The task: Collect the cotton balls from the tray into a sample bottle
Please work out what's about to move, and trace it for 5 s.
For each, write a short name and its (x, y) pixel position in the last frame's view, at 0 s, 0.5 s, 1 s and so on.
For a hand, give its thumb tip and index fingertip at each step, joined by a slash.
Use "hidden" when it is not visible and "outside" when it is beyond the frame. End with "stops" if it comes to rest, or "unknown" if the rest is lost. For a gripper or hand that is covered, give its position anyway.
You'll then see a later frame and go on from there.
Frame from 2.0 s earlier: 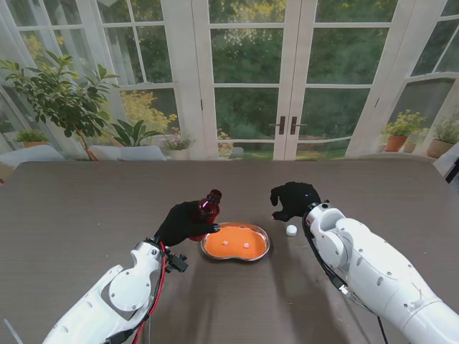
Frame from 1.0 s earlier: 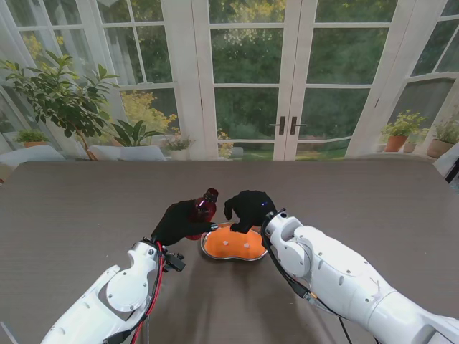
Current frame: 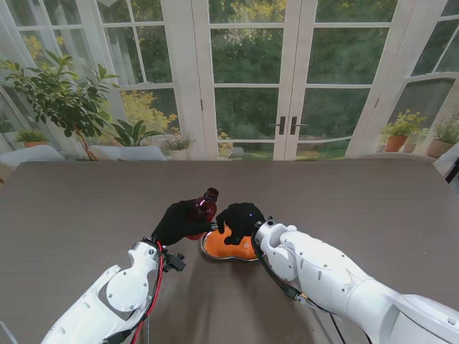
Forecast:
small white cotton ball: (225, 243) (225, 243) (225, 243) (225, 243) (225, 243) hidden hidden hidden hidden hidden (240, 192)
right black-gloved robot hand: (224, 242)/(222, 233) (225, 245)/(222, 236) (227, 247)/(224, 238) (226, 247)/(224, 240) (225, 247)/(224, 241) (224, 247)/(224, 243) (223, 244)/(222, 240) (225, 237)/(224, 234) (229, 229)/(228, 225) (234, 213)/(234, 210) (238, 198)/(240, 194)

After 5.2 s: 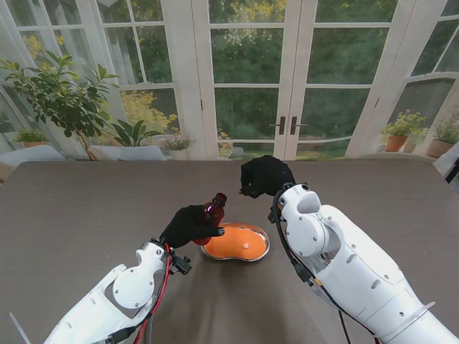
dark red translucent bottle: (210, 219) (215, 217) (219, 215) (222, 214) stops
left black-gloved robot hand: (224, 231)/(212, 206) (229, 229)/(216, 204) (234, 226)/(220, 201) (236, 225)/(222, 200) stops
right black-gloved robot hand: (240, 192)/(242, 188) (236, 190)/(238, 186) (232, 188)/(233, 184) (231, 188)/(232, 184) (229, 188)/(232, 183) (229, 187)/(232, 183) (229, 186)/(232, 183) stops

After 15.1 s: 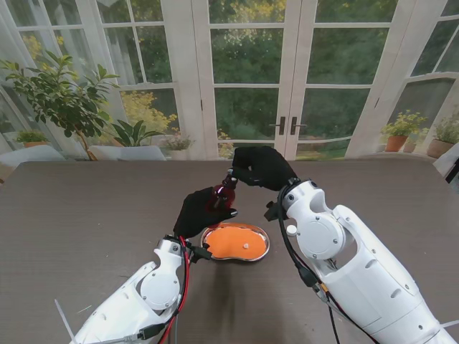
right black-gloved robot hand: (229, 171)/(235, 175) (229, 171)/(234, 175) (224, 177)/(229, 176) (225, 173)/(230, 174) (220, 173)/(228, 176) (216, 173)/(227, 176) (219, 176)/(229, 176) (225, 185)/(227, 179) (231, 190)/(226, 181) (231, 187)/(225, 181) (224, 183)/(223, 180)

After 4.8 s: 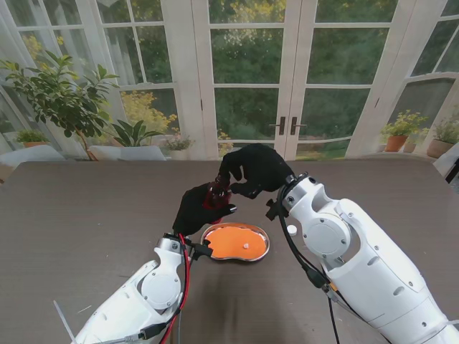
right black-gloved robot hand: (229, 188)/(222, 181) (221, 181)/(224, 179) (223, 186)/(229, 178) (224, 180)/(231, 174) (219, 178)/(226, 176) (219, 177)/(227, 175) (222, 172)/(228, 175) (221, 168)/(229, 175) (225, 168)/(231, 174) (223, 180)/(230, 176) (226, 187)/(230, 178)

